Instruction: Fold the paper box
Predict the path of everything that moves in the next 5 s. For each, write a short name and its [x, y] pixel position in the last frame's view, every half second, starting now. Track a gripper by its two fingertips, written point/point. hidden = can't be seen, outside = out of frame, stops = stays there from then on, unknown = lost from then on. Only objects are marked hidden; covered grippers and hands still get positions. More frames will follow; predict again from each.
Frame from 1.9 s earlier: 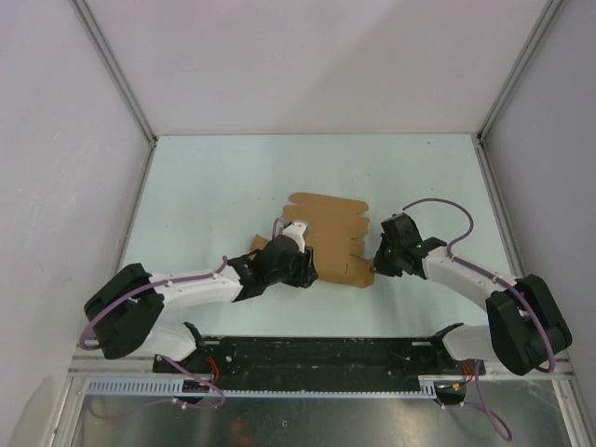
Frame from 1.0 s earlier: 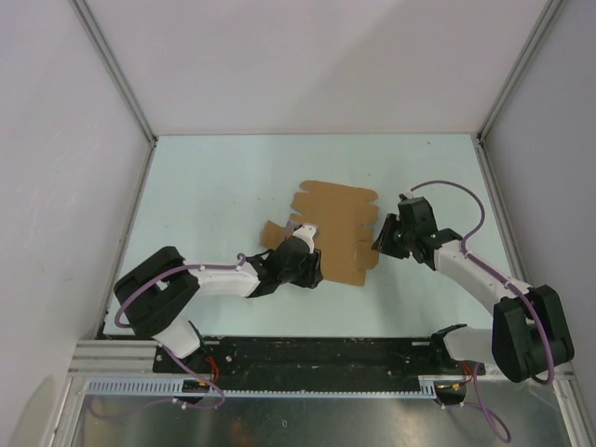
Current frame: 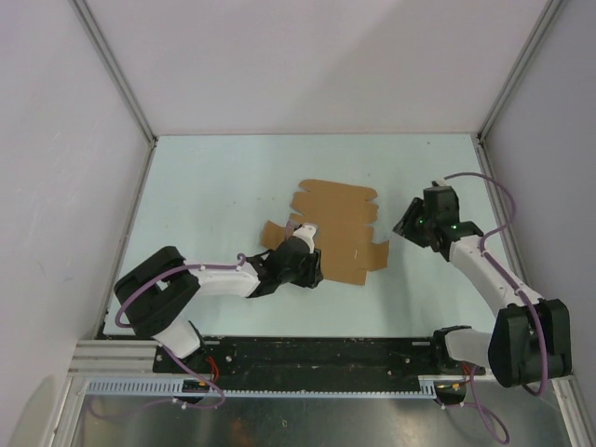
robot's right gripper: [395, 229]/[404, 234] [403, 257]/[409, 261] [380, 254]/[386, 258] [369, 252]/[375, 256] [369, 249]/[382, 256] [364, 244]/[376, 252] [361, 245]/[370, 253] [362, 240]/[372, 249] [349, 240]/[358, 249] [345, 243]/[348, 247] [341, 246]/[344, 248]

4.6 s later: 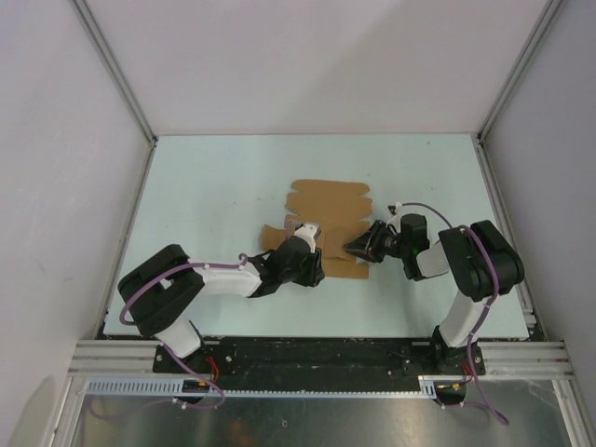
robot's left gripper: [315, 273]/[324, 276] [315, 273]/[324, 276] [315, 273]/[323, 276] [314, 275]/[321, 277] [313, 275]/[321, 277] [312, 276]/[320, 278] [312, 276]/[320, 278] [312, 276]/[319, 278] [313, 262]/[320, 264] [314, 259]/[316, 260] [317, 259]/[317, 259]
robot's right gripper: [344, 245]/[347, 248] [340, 245]/[343, 247] [345, 233]/[361, 239] [348, 234]/[371, 240] [343, 236]/[365, 244] [349, 240]/[360, 244] [358, 243]/[360, 243] [355, 241]/[368, 244] [371, 225]/[387, 232] [376, 222]/[385, 229] [371, 216]/[381, 223]

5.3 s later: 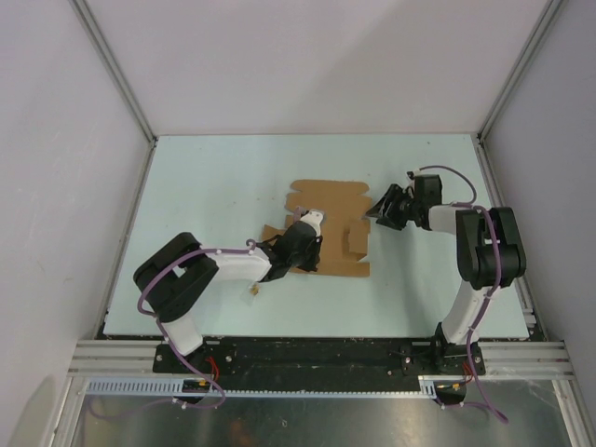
robot's right gripper: [368, 213]/[377, 220] [361, 214]/[370, 221] [359, 216]/[367, 223] [356, 213]/[363, 220] [347, 213]/[353, 219] [346, 216]/[351, 222] [342, 216]/[347, 221] [347, 214]/[356, 219] [392, 226]/[400, 230] [386, 263]/[387, 263] [372, 262]/[372, 262]

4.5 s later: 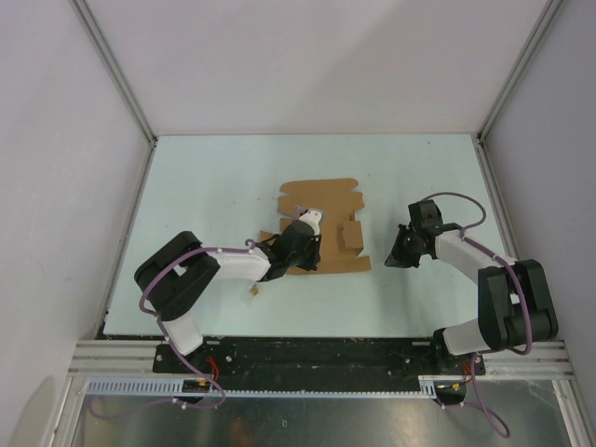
robot's left gripper: [319, 257]/[319, 257] [319, 257]/[319, 257] [319, 258]/[319, 258] [319, 258]/[319, 258] [319, 258]/[319, 258] [319, 258]/[319, 258] [312, 250]/[312, 250] [267, 220]/[277, 219] [259, 225]/[270, 224] [248, 237]/[262, 234] [257, 237]/[266, 234]
robot's right gripper: [386, 263]/[387, 263] [372, 262]/[372, 262] [365, 264]/[366, 264] [357, 262]/[357, 262] [349, 266]/[349, 266] [347, 267]/[348, 267] [343, 243]/[351, 245] [328, 235]/[335, 236] [327, 236]/[335, 236] [323, 232]/[332, 232] [323, 232]/[333, 232]

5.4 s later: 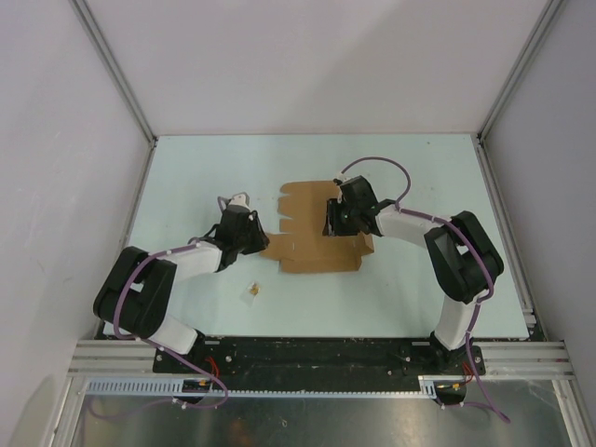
robot's right gripper: [324, 233]/[334, 233] [298, 216]/[314, 214] [277, 215]/[296, 212] [277, 222]/[295, 218] [282, 228]/[298, 224] [288, 227]/[296, 225] [296, 224]/[299, 223] [310, 229]/[313, 228] [314, 232]/[321, 231] [286, 220]/[304, 218] [283, 222]/[301, 220]

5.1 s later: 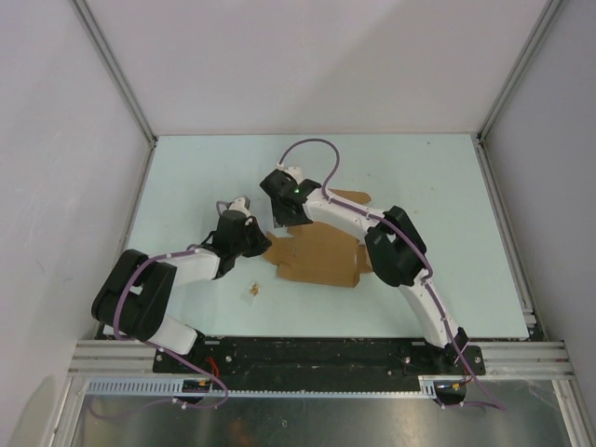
robot's left gripper: [269, 242]/[269, 242] [269, 242]/[269, 242] [268, 242]/[268, 242] [267, 241]/[267, 241] [264, 241]/[265, 241] [265, 238]/[270, 237] [266, 241]/[267, 241] [268, 233]/[268, 233] [294, 235]/[298, 235] [300, 238]/[307, 238] [303, 240]/[309, 240]
robot's right gripper: [284, 223]/[302, 221] [293, 223]/[300, 222] [313, 227]/[318, 227] [316, 229]/[321, 228] [326, 236]/[331, 235] stops

